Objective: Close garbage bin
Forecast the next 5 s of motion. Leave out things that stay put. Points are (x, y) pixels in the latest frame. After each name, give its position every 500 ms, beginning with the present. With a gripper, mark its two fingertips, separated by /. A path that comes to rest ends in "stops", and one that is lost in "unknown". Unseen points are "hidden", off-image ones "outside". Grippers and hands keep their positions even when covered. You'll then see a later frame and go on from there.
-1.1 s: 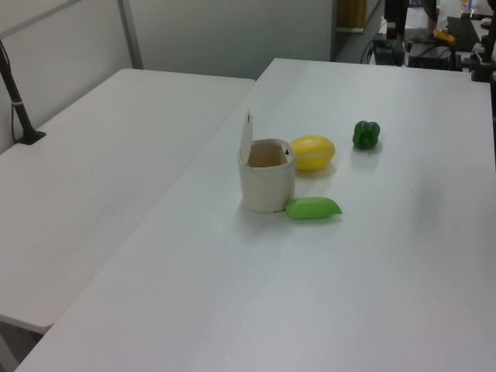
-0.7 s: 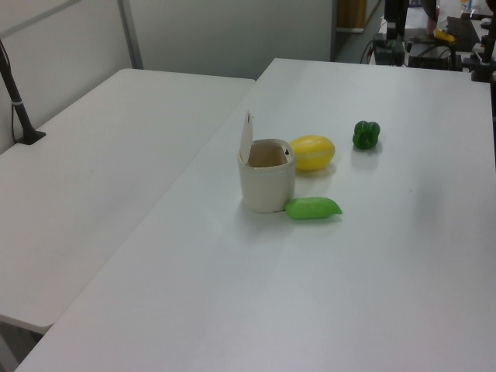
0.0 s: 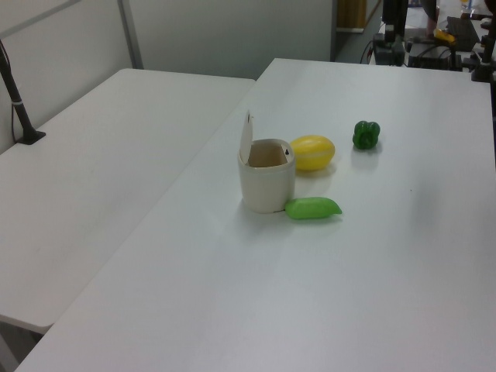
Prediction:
white garbage bin lid: (246, 138) (246, 138) (246, 138) (246, 138) (246, 138) (246, 138) (246, 138) (246, 138) (247, 138) (253, 140) (261, 146)
gripper: (398, 34)/(390, 43) (395, 42)/(391, 47) (391, 49)/(391, 49) (361, 55)/(361, 55) (325, 68)/(325, 68) (294, 73)/(294, 73) (255, 81)/(255, 82) (238, 101)/(238, 101) (237, 108)/(237, 108) (250, 124)/(250, 124) (265, 134)/(265, 134)

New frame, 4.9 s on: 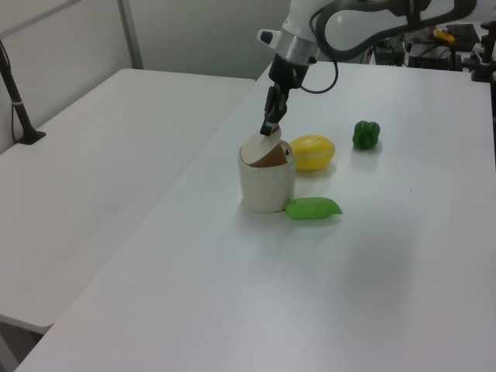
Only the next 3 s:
white garbage bin lid: (260, 145) (264, 150) (266, 153) stops
gripper: (264, 134)/(264, 134) (270, 138)/(270, 138) (273, 149)/(273, 149) (273, 149)/(273, 149) (274, 136)/(274, 136) (311, 109)/(311, 109) (347, 85)/(344, 87)

